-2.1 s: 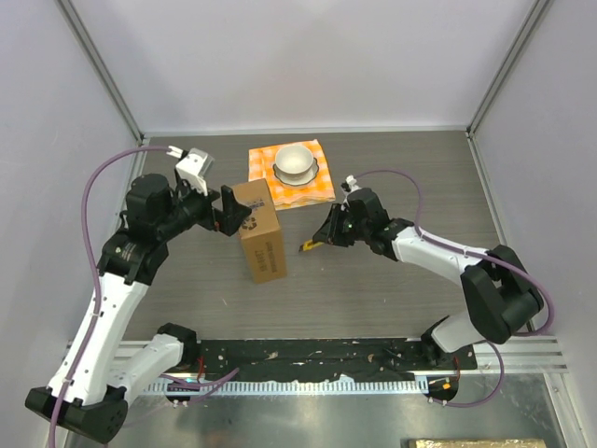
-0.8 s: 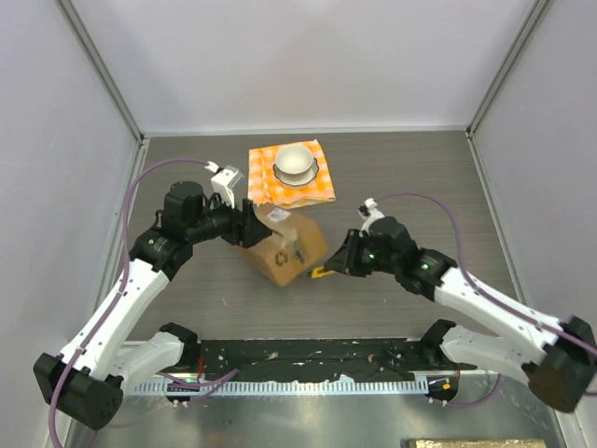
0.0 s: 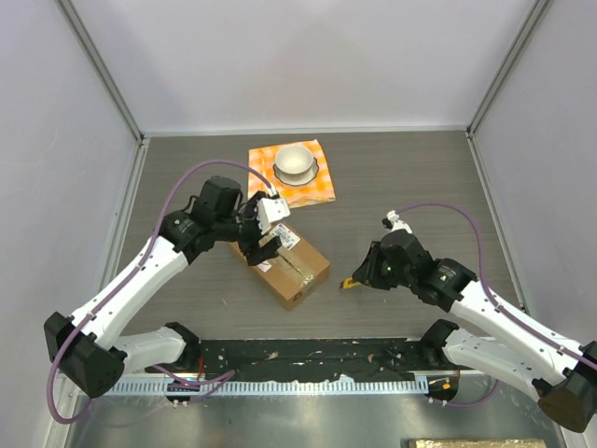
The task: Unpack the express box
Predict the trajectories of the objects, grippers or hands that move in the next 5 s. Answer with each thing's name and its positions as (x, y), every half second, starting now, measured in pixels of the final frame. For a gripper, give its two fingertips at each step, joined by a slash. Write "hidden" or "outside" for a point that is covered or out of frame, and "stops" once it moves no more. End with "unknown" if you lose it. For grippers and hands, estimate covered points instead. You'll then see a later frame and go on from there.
brown cardboard box: (279, 257) (279, 257) (279, 257) (278, 257) (278, 257) (275, 256) (272, 255) (270, 255) (268, 256) stops
yellow utility knife: (359, 280) (357, 238) (355, 234) (352, 232) (350, 233) (342, 247) (333, 261) (327, 270) (324, 271) (319, 269) (317, 268)
robot's left gripper: (270, 225)/(279, 254) (291, 248)/(286, 277) (303, 240)/(296, 267) (301, 245)/(292, 268) (299, 249)/(297, 257) (294, 246)/(293, 251) (291, 248)/(291, 253) (291, 249)/(290, 255) stops
robot's right gripper: (356, 276)/(360, 276) (354, 236)/(358, 237) (324, 227)/(327, 228) (331, 227)/(334, 228) (346, 234)/(349, 233) (328, 264)/(331, 260) (326, 265)/(329, 261) (318, 267)/(321, 263) (316, 268)/(319, 264) (310, 266)/(313, 262) (305, 261)/(308, 257)

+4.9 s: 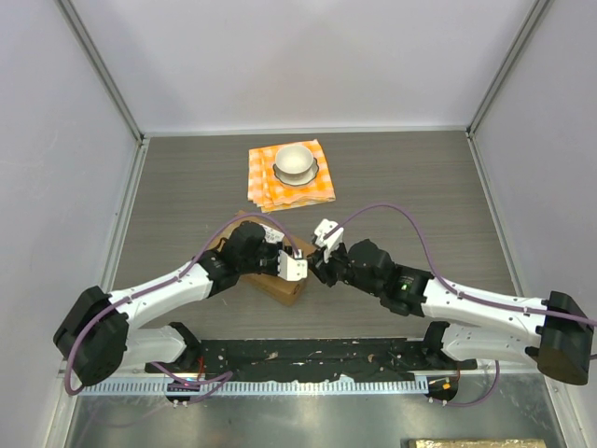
brown cardboard box: (264, 257) (265, 260) (264, 264) (262, 268) (255, 266) (253, 265) (251, 264) (251, 266) stops
yellow utility knife: (317, 267) (318, 274) (320, 282) (333, 287) (347, 275) (335, 278) (326, 280) (327, 278) (325, 277) (322, 280) (321, 286)
robot's left gripper: (288, 252)/(287, 257) (289, 256)/(289, 261) (286, 256)/(286, 262) (285, 257)/(285, 262) (279, 250)/(280, 253) (272, 247)/(273, 250) (273, 248)/(273, 250) (274, 250)/(274, 253) (274, 252)/(274, 254) stops
robot's right gripper: (305, 260)/(308, 256) (308, 273)/(312, 270) (306, 275)/(310, 272) (342, 284)/(346, 283) (344, 268)/(347, 268) (322, 277)/(323, 277) (324, 272)/(326, 272) (325, 269)/(327, 270) (324, 269)/(325, 270) (322, 273)/(323, 274) (320, 279)/(322, 280)

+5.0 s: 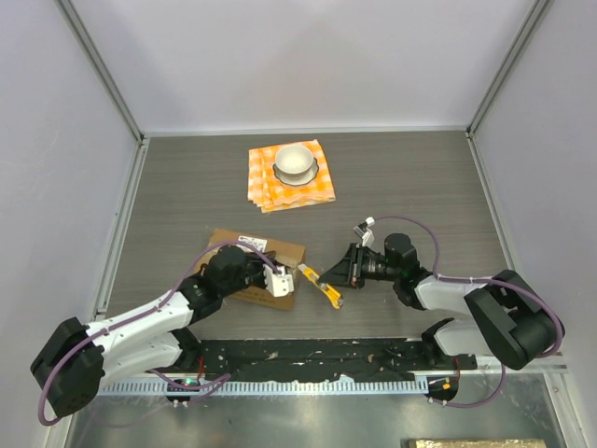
yellow utility knife: (321, 286) (323, 288) (309, 299) (306, 292) (316, 284) (339, 282) (354, 282) stops
robot's left gripper: (276, 255)/(277, 257) (279, 266)/(279, 267) (281, 266)/(281, 267) (285, 271)/(285, 272) (280, 270)/(280, 271) (278, 269)/(278, 270) (276, 244)/(276, 245) (276, 246)/(277, 247) (276, 249)/(277, 250) (270, 236)/(271, 236) (268, 240)/(269, 241)
robot's right gripper: (320, 278)/(322, 280) (320, 281)/(321, 282) (314, 290)/(315, 291) (307, 296)/(308, 297) (321, 285)/(323, 286) (337, 267)/(349, 268) (320, 264)/(338, 264) (302, 265)/(312, 266) (295, 273)/(299, 273) (289, 274)/(293, 273) (297, 272)/(307, 269)

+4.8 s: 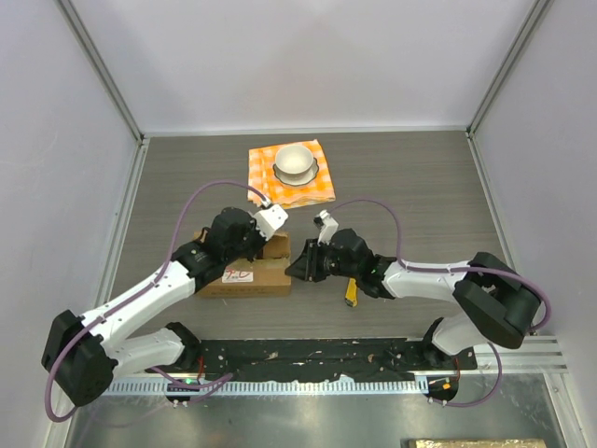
brown cardboard box: (243, 265) (246, 279) (250, 294) (255, 305) (264, 307) (272, 308) (276, 282) stops
robot's left gripper: (263, 235)/(264, 235) (282, 253)/(282, 253) (287, 275)/(288, 276) (290, 268)/(292, 285) (264, 257)/(267, 279) (263, 269)/(263, 270) (255, 250)/(255, 250) stops
robot's right gripper: (289, 273)/(292, 272) (310, 266)/(326, 256) (303, 278)/(316, 260) (296, 281)/(297, 281) (308, 285)/(308, 285) (312, 289)/(316, 279) (310, 270)/(313, 266) (292, 281)/(292, 281) (279, 281)/(279, 281) (263, 284)/(263, 284) (260, 292)/(260, 292)

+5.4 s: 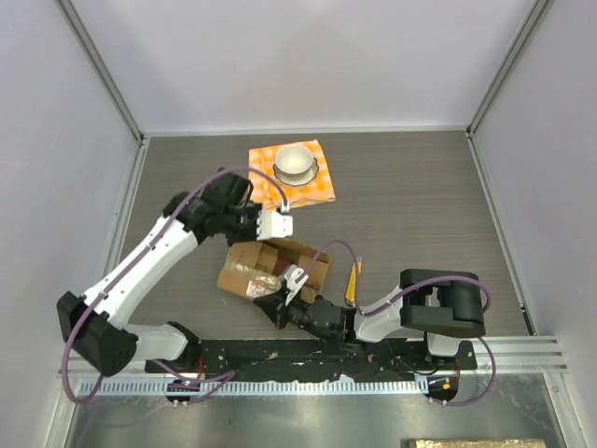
brown cardboard box: (275, 273) (293, 269) (295, 279) (297, 283) (298, 287) (291, 285) (290, 277) (294, 275) (300, 275) (304, 281) (313, 276)
robot's left gripper: (254, 233)/(254, 234) (255, 259)/(255, 260) (255, 279)/(255, 280) (267, 283)/(267, 283) (264, 277)/(262, 293) (258, 280)/(257, 286) (261, 285)/(261, 286) (267, 292)/(267, 293) (274, 296)/(274, 296) (277, 298)/(277, 299) (274, 264)/(274, 284)
robot's right gripper: (256, 299)/(256, 299) (274, 301)/(275, 299) (273, 312)/(277, 297) (279, 310)/(280, 301) (273, 304)/(273, 303) (266, 310)/(268, 299) (265, 303)/(266, 298) (264, 299)/(265, 290) (268, 292)/(269, 284) (262, 307)/(261, 300) (268, 300)/(268, 300)

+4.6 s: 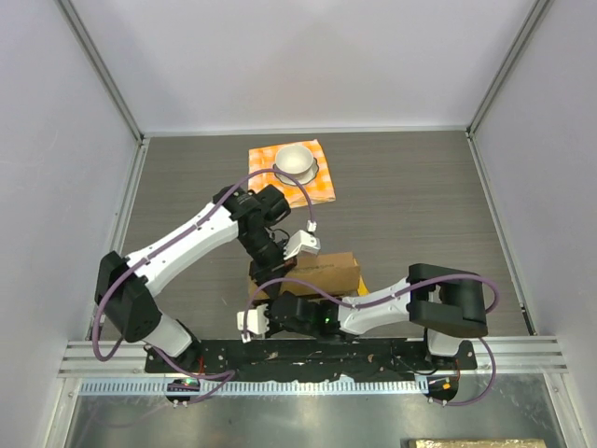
brown cardboard box: (305, 282) (314, 275) (313, 263) (310, 250) (308, 259) (301, 271) (293, 274) (291, 279) (292, 282) (295, 289) (294, 295)
robot's left gripper: (277, 298)/(277, 298) (274, 252)/(274, 273) (273, 251)/(271, 273) (237, 237)/(241, 256) (239, 212)/(240, 242) (252, 233)/(249, 260) (257, 238)/(253, 268) (259, 248)/(255, 273) (259, 254)/(257, 265) (260, 259)/(258, 267) (260, 270)/(259, 276)
robot's right gripper: (262, 306)/(262, 302) (269, 296)/(269, 296) (281, 317)/(281, 317) (267, 259)/(267, 259) (261, 276)/(261, 276) (256, 294)/(256, 294) (246, 300)/(246, 300) (245, 309)/(245, 308) (247, 308)/(247, 308) (249, 310)/(249, 309) (246, 321)/(246, 320)

